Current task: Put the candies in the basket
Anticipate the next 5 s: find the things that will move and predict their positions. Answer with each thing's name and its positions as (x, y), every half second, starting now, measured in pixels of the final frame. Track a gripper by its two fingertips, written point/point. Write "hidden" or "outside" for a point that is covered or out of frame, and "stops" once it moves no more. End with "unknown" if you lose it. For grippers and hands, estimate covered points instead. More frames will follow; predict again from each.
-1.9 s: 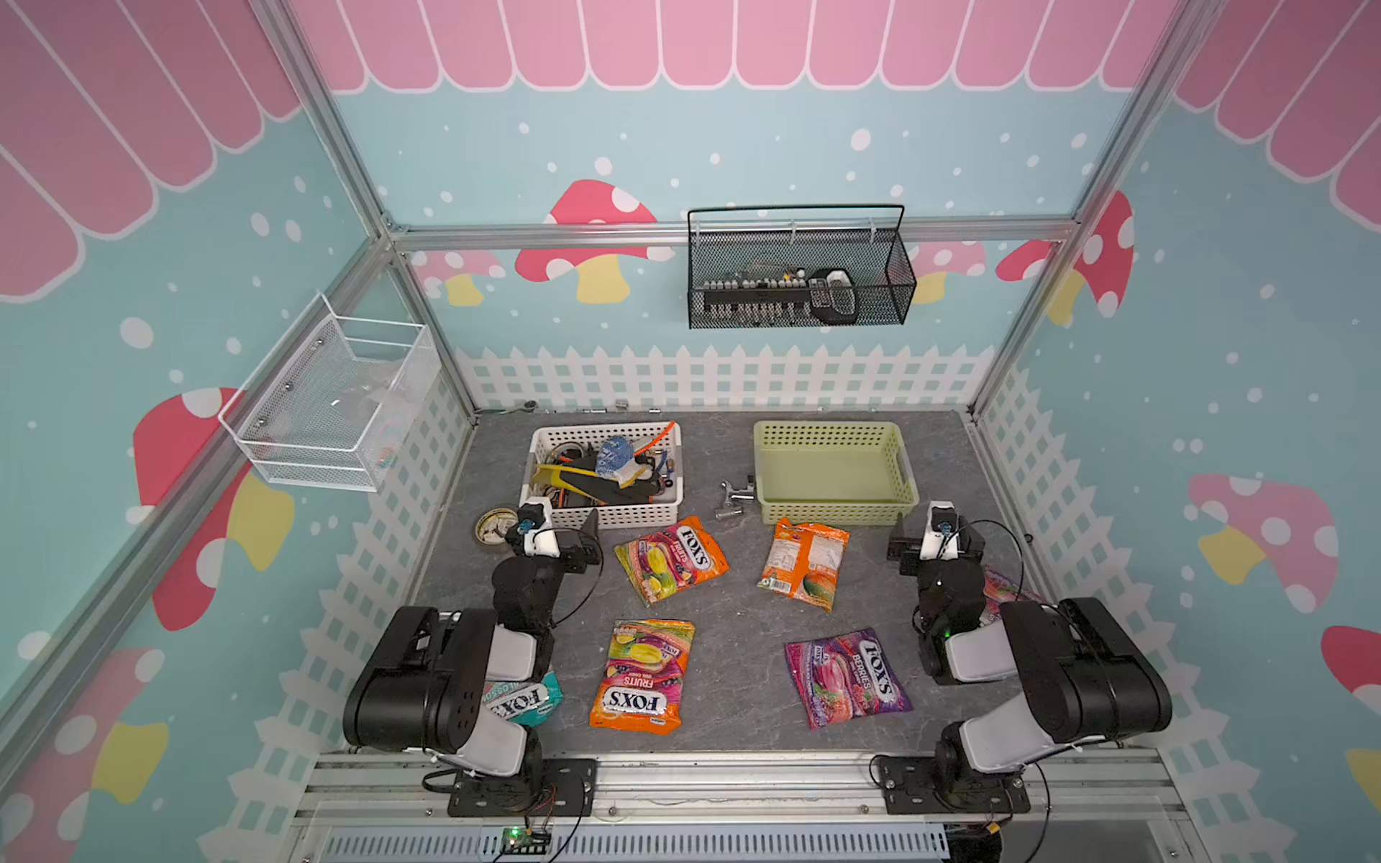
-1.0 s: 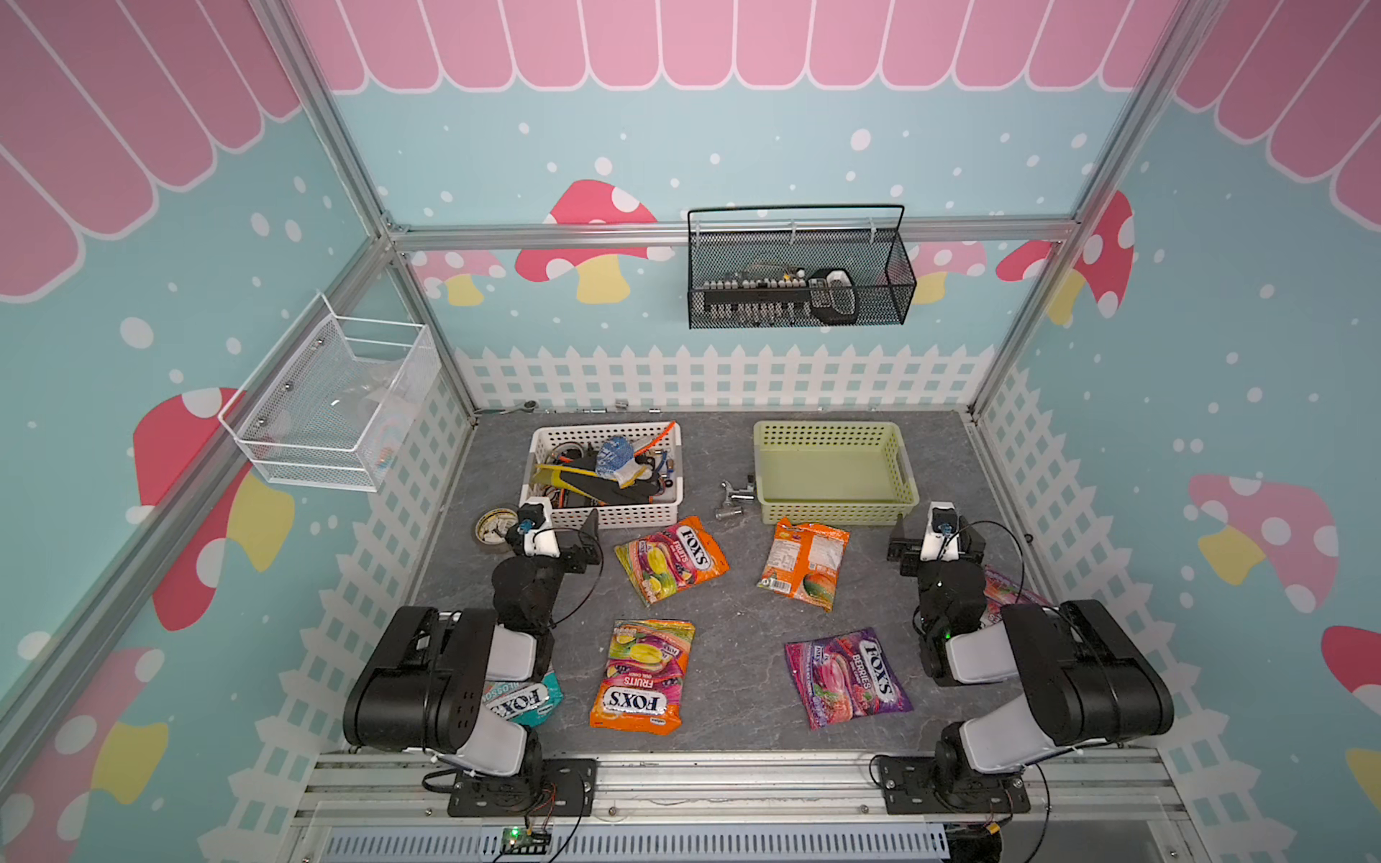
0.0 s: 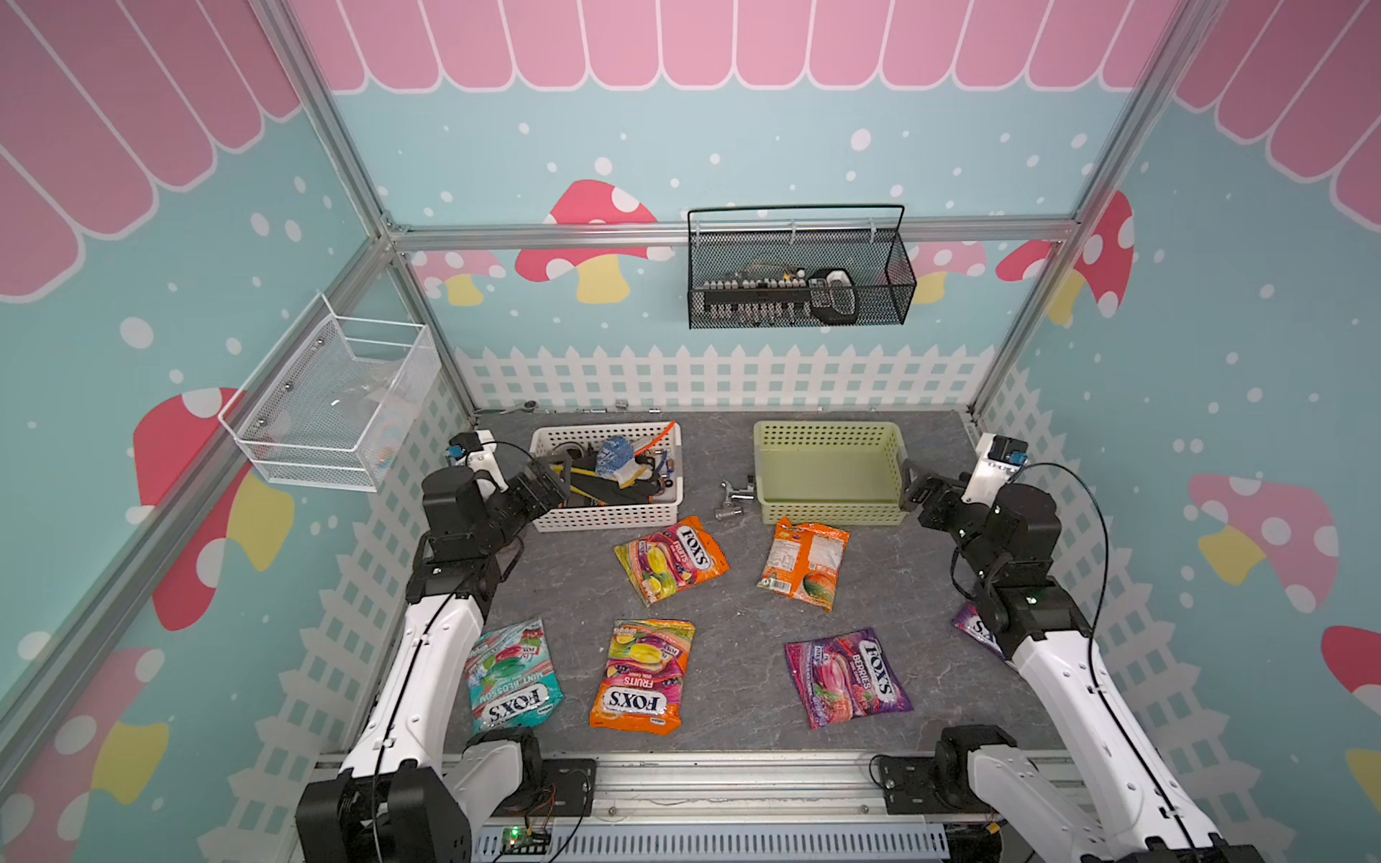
orange and white candy bag: (805, 563) (805, 563) (805, 563) (803, 563) (801, 561) (817, 536) (829, 481) (804, 445) (783, 447) (786, 460) (791, 467)
robot's left gripper: (529, 481)/(568, 458) (597, 539)/(627, 521) (656, 564)/(694, 562) (657, 564)/(698, 564) (653, 557)/(695, 558) (606, 538)/(652, 533) (614, 542)/(655, 543) stops
robot's right gripper: (907, 462)/(960, 475) (849, 533)/(883, 544) (821, 575)/(837, 580) (819, 578)/(834, 583) (822, 579)/(823, 580) (829, 556)/(830, 556) (826, 484)/(828, 484) (799, 447)/(800, 447) (790, 450)/(791, 449) (808, 467)/(809, 467) (817, 483)/(818, 482)

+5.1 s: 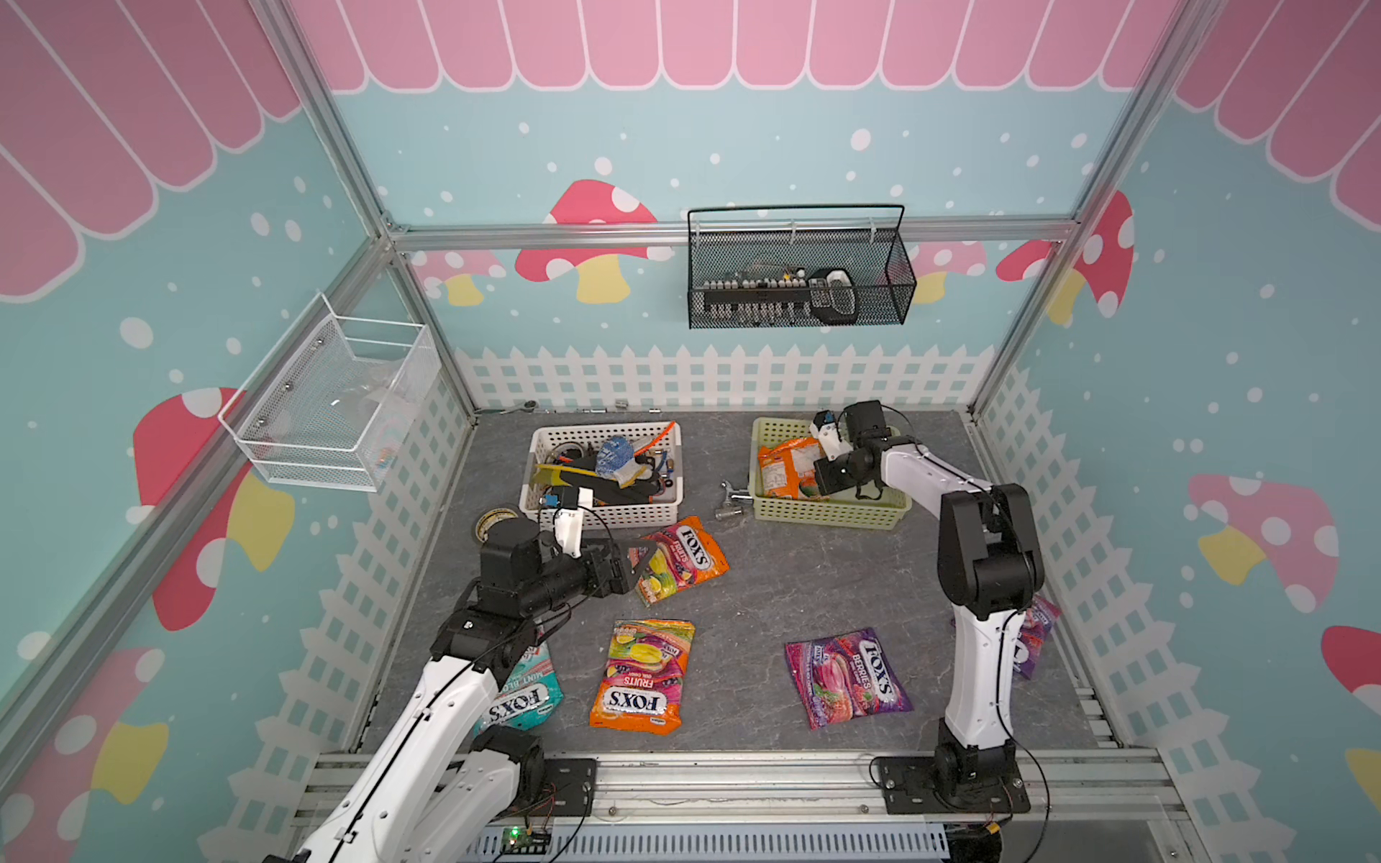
orange and yellow Fox's candy bag: (671, 559) (671, 559) (671, 559) (671, 559) (671, 559) (672, 558) (673, 557) (716, 550) (751, 495) (839, 451) (866, 450)
robot's left gripper: (614, 543)/(654, 546) (607, 542)/(649, 542) (599, 539)/(642, 535) (627, 564)/(652, 557) (651, 565)/(665, 559) (657, 581)/(670, 576) (657, 584)/(669, 579) (649, 561)/(669, 555) (634, 533)/(673, 530) (622, 538)/(667, 539) (621, 539)/(666, 541)
robot's right gripper: (818, 478)/(820, 478) (812, 471)/(834, 466) (812, 506)/(842, 509) (786, 576)/(805, 577) (726, 576)/(741, 573) (711, 565)/(726, 561) (713, 562)/(714, 562) (732, 540)/(733, 539) (760, 468)/(761, 467) (847, 414)/(849, 414) (860, 416)/(862, 417)

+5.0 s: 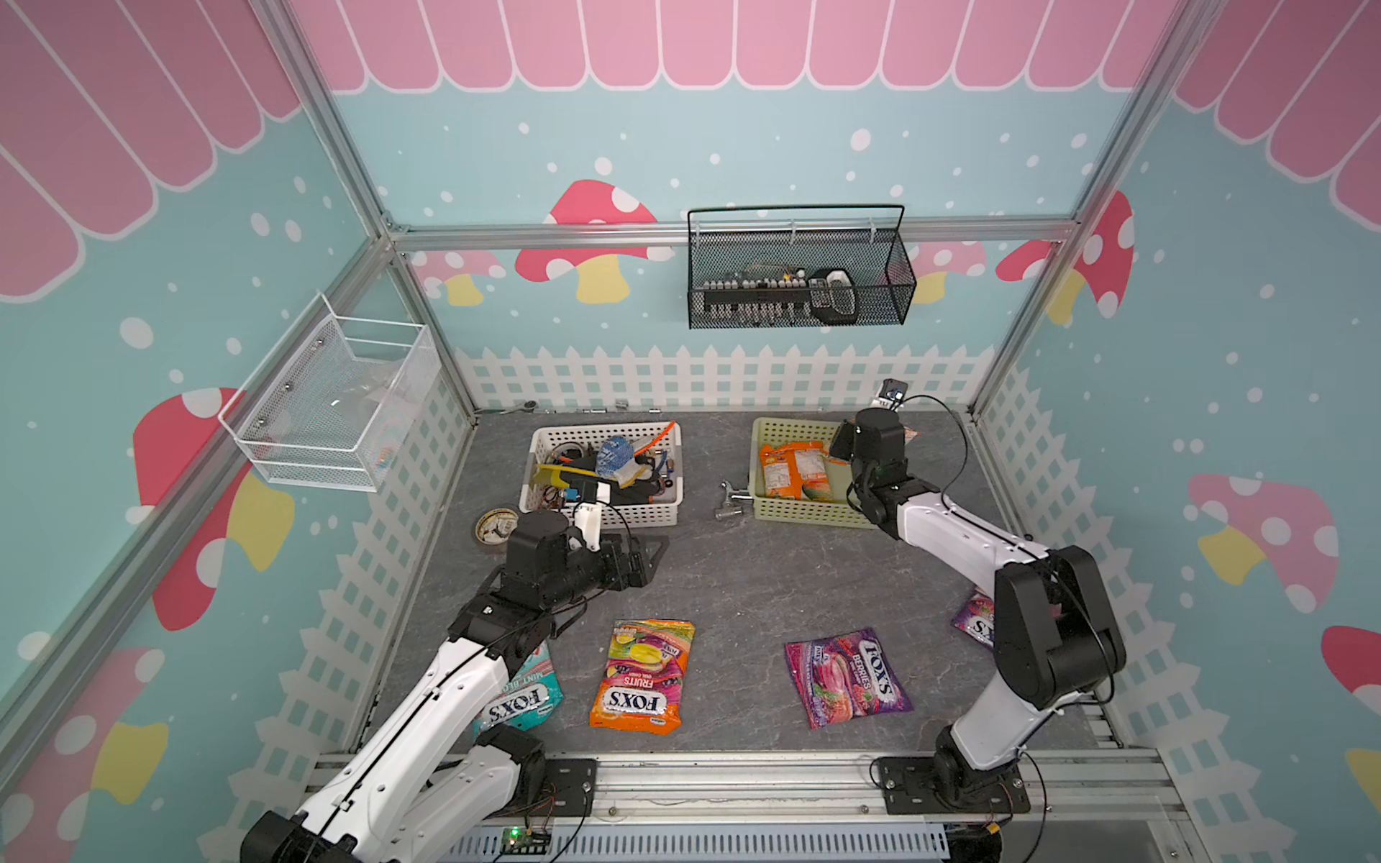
orange and yellow Fox's candy bag: (867, 451) (855, 451) (847, 463) (847, 469) stops
orange and yellow Fox's candy bag: (643, 675) (643, 675) (643, 675) (643, 675) (643, 675) (643, 675) (643, 675) (643, 675) (642, 675) (650, 645) (692, 562)
robot's left gripper: (621, 539)/(667, 541) (620, 537)/(665, 541) (614, 535)/(660, 537) (607, 533)/(653, 533) (616, 541)/(655, 539) (655, 598)/(675, 592) (635, 630)/(658, 619) (635, 635)/(657, 622) (635, 635)/(658, 623) (636, 599)/(667, 588) (619, 540)/(670, 540)
robot's right gripper: (860, 417)/(862, 418) (855, 418)/(857, 418) (842, 471)/(850, 475) (830, 470)/(853, 481) (803, 466)/(829, 471) (722, 577)/(733, 572) (691, 626)/(700, 621) (682, 635)/(692, 630) (677, 635)/(682, 633) (680, 612)/(681, 611) (702, 544)/(703, 542)

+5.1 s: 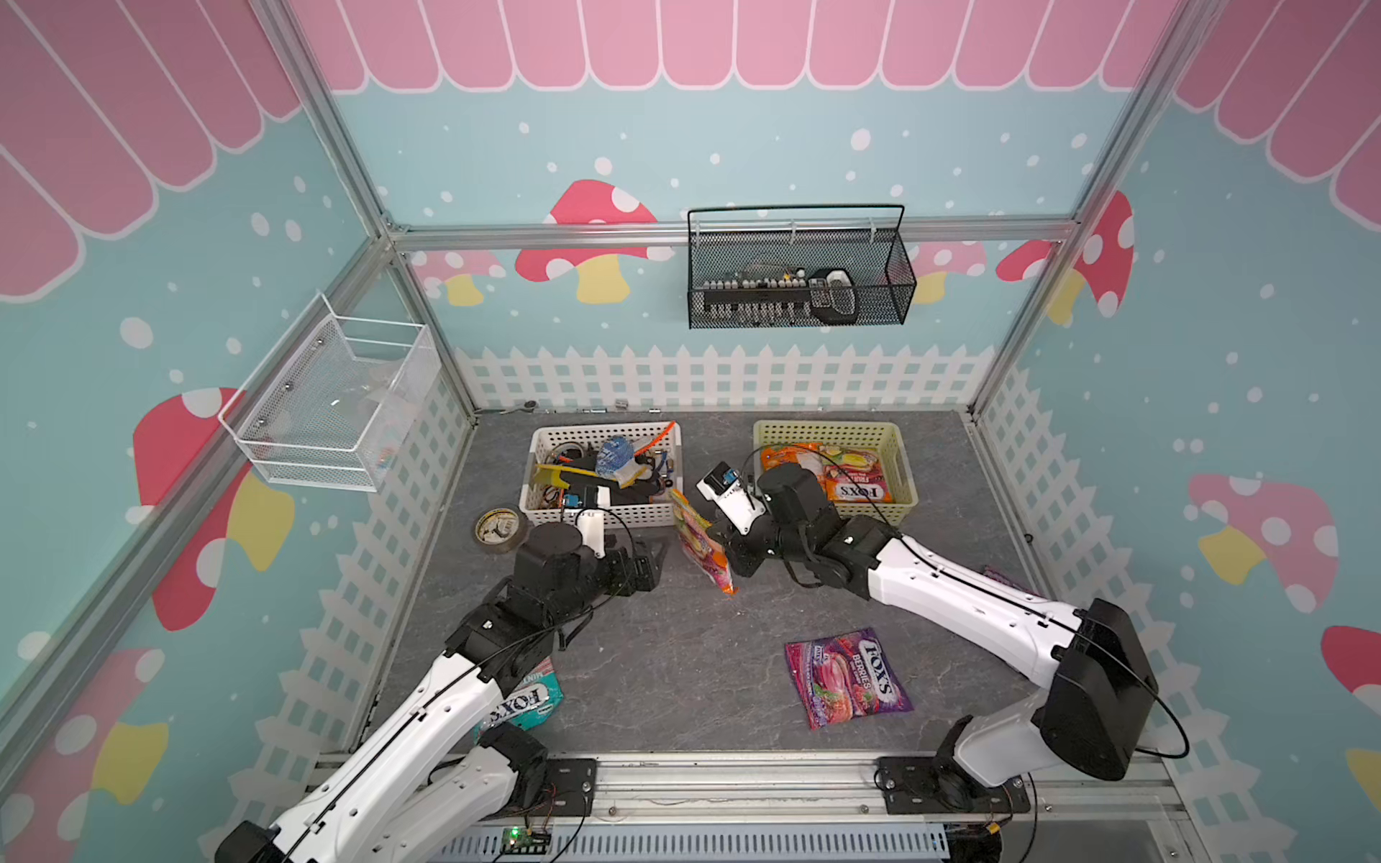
orange and yellow Fox's candy bag: (703, 542) (747, 475) (775, 460) (776, 463) (775, 468) (782, 469) (794, 470) stops
robot's left gripper: (616, 538)/(667, 540) (611, 535)/(664, 541) (611, 535)/(664, 541) (611, 535)/(664, 541) (612, 536)/(665, 542) (612, 537)/(665, 542) (612, 537)/(665, 542) (614, 539)/(667, 544) (605, 536)/(659, 539) (630, 565)/(672, 565) (692, 615)/(714, 616)
robot's right gripper: (709, 531)/(710, 530) (768, 463)/(770, 462) (793, 435)/(794, 434) (796, 439)/(797, 437) (809, 446)/(810, 445) (818, 447)/(819, 446) (816, 446)/(817, 444) (816, 443)/(817, 442) (812, 439)/(837, 419) (812, 506)/(847, 507) (847, 609)/(887, 627)

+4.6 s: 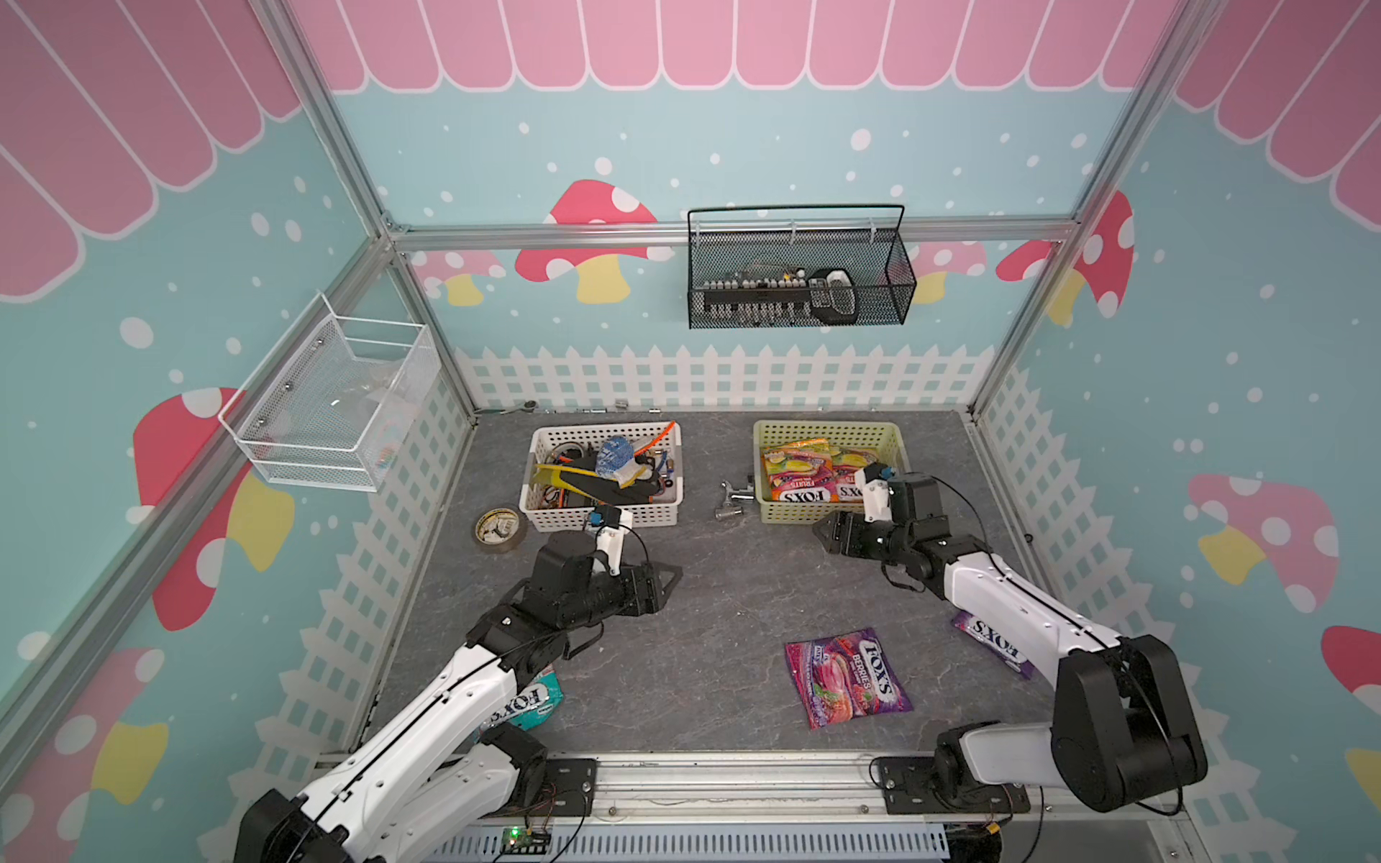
purple Fox's candy bag: (846, 677) (843, 680) (837, 684) (812, 695) (805, 697) (796, 693) (773, 680) (768, 673) (768, 672) (767, 667) (782, 598)
robot's left gripper: (645, 572)/(681, 572) (703, 620)/(724, 621) (730, 645)/(751, 647) (738, 662)/(760, 664) (737, 675)/(760, 678) (746, 670)/(760, 672) (733, 644)/(748, 645) (734, 649)/(754, 652) (735, 653)/(750, 655) (735, 652)/(750, 654) (719, 622)/(743, 625)
robot's right gripper: (815, 527)/(848, 532) (850, 616)/(890, 635) (825, 650)/(868, 666) (799, 648)/(839, 664) (833, 677)/(880, 702) (822, 681)/(863, 711) (790, 661)/(815, 682) (797, 642)/(824, 659) (800, 639)/(821, 651) (798, 646)/(808, 650) (793, 591)/(795, 591)

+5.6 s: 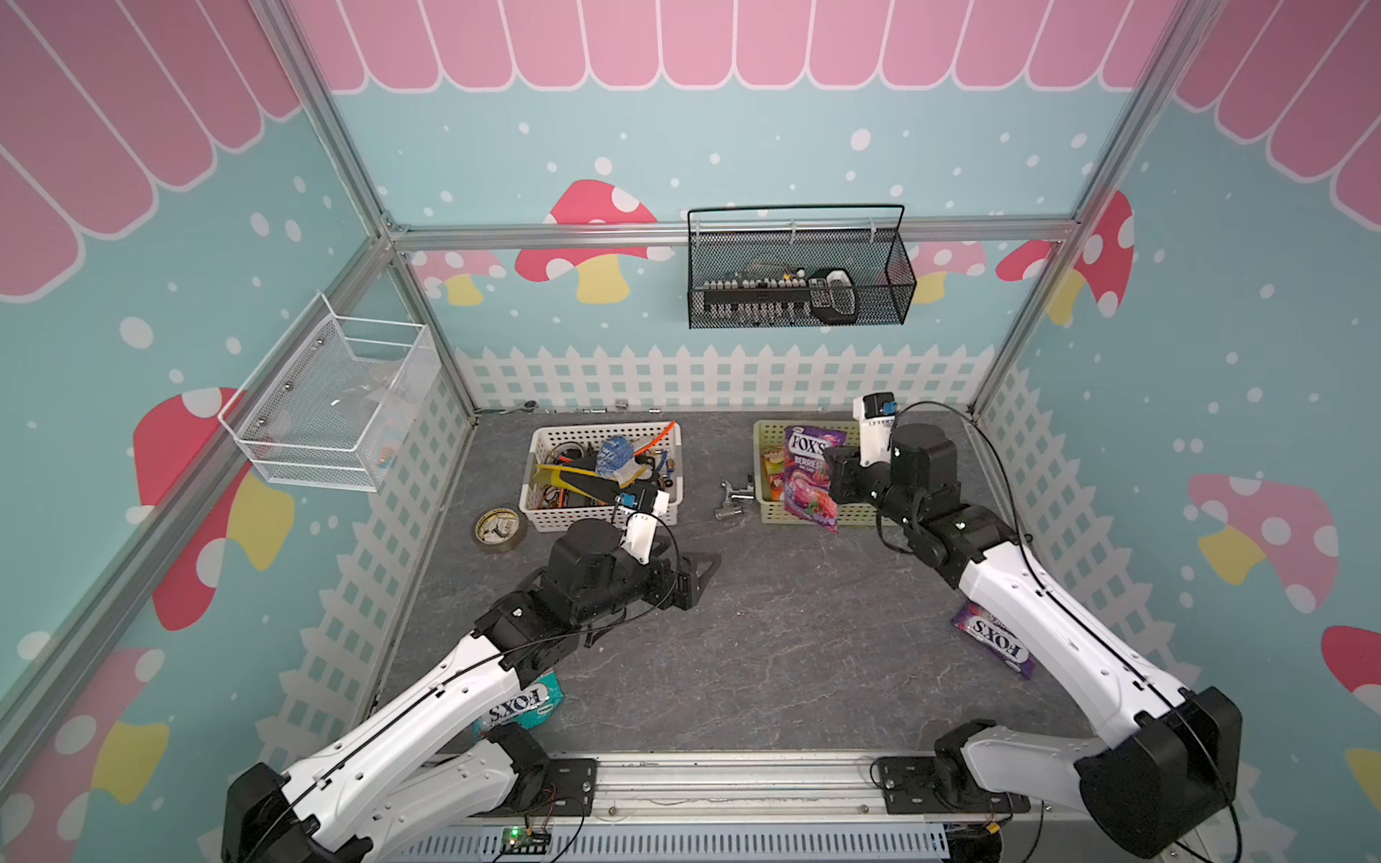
purple Fox's candy bag: (811, 472) (854, 460) stops
robot's left gripper: (671, 542)/(719, 560) (655, 548)/(705, 567) (653, 547)/(703, 566) (652, 548)/(702, 566) (648, 548)/(699, 566) (626, 543)/(681, 552) (542, 609)/(584, 575) (463, 672)/(481, 613) (459, 681)/(472, 620) (487, 676)/(498, 619) (493, 675)/(502, 619)
robot's right gripper: (827, 452)/(830, 451) (856, 431)/(860, 431) (859, 434)/(862, 434) (869, 440)/(874, 440) (874, 435)/(892, 437) (873, 451)/(903, 458) (859, 500)/(900, 514) (823, 528)/(862, 534) (762, 566)/(795, 566) (668, 603)/(698, 595) (592, 667)/(613, 666)

